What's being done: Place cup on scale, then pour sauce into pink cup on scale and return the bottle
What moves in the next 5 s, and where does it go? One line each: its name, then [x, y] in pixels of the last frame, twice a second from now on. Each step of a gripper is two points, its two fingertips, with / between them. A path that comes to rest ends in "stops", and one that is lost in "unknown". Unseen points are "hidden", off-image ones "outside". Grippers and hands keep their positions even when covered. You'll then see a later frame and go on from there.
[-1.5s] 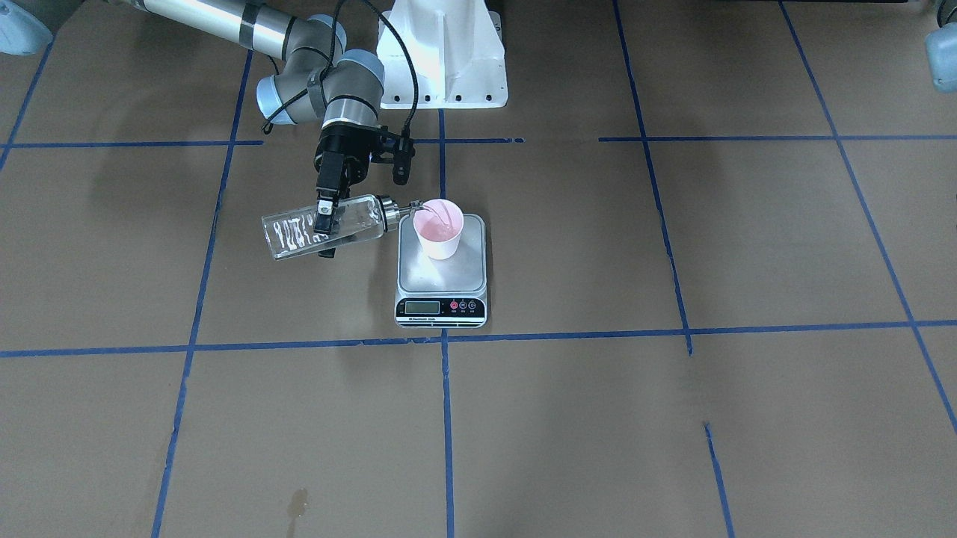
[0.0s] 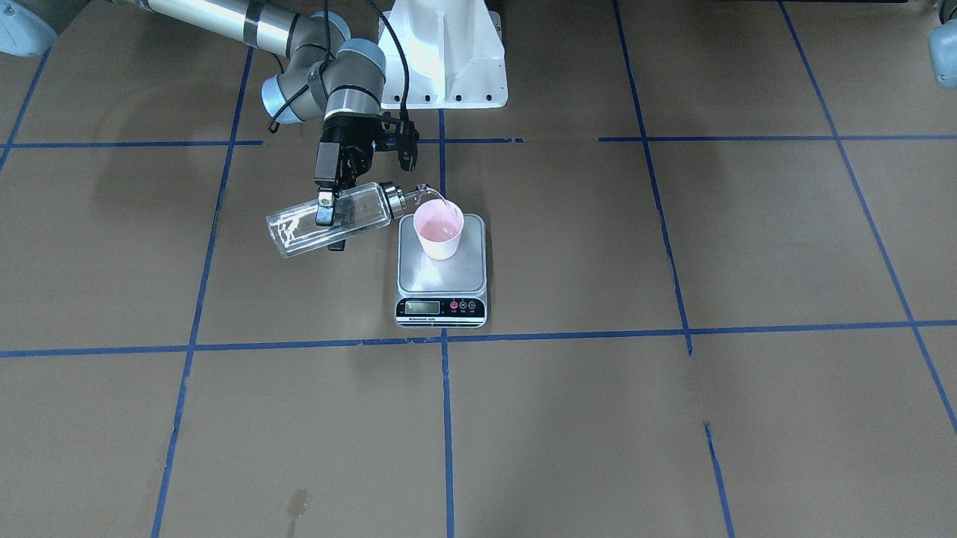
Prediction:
clear glass bottle with metal spout: [339, 218] [333, 219] [326, 220] [313, 223] [273, 233] [238, 242] [207, 251] [177, 259] [168, 268] [159, 277] [161, 277]
robot's right gripper: [336, 249]/[326, 226] [339, 248]/[324, 227] [347, 250]/[322, 231] [333, 252]/[298, 239] [308, 263]/[264, 259] [248, 272]/[200, 276] [219, 269]/[170, 279] [214, 280]/[168, 290] [199, 295]/[155, 304] [192, 298]/[147, 307] [193, 299]/[148, 308]

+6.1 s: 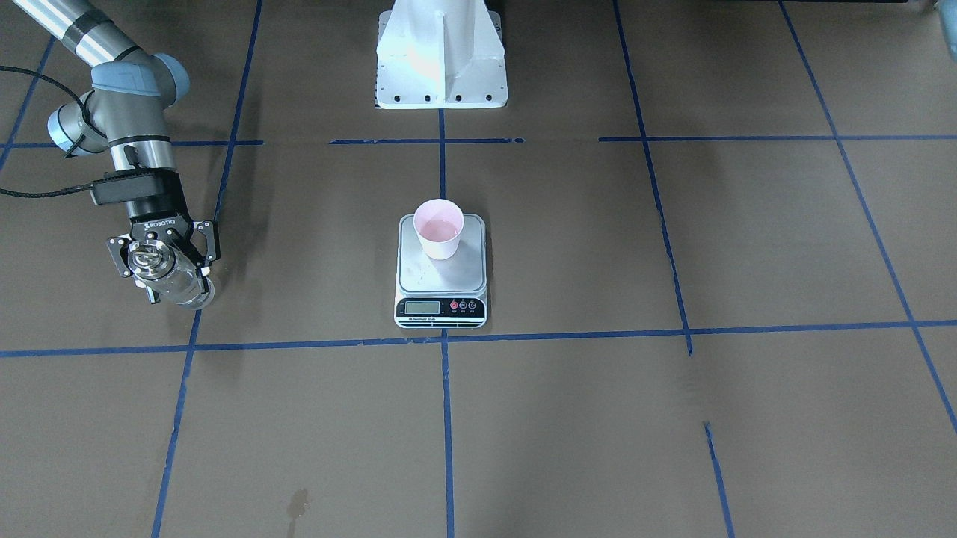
robot's right gripper: [205, 294]/[162, 304] [208, 294]/[165, 303] [211, 293]/[167, 303] [215, 290]/[163, 302] [216, 287]/[155, 300] [220, 275]/[159, 289] [213, 255]/[153, 270] [179, 220]/[116, 235] [151, 170]/[85, 187] [103, 155]/[33, 175] outside

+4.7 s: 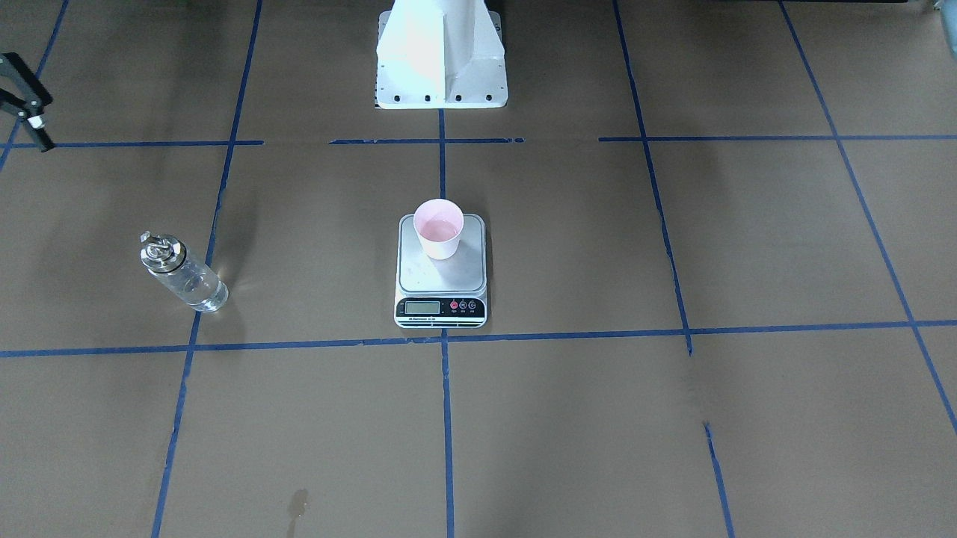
robot's right gripper: [47, 154]/outside outside outside outside outside outside outside outside outside stops

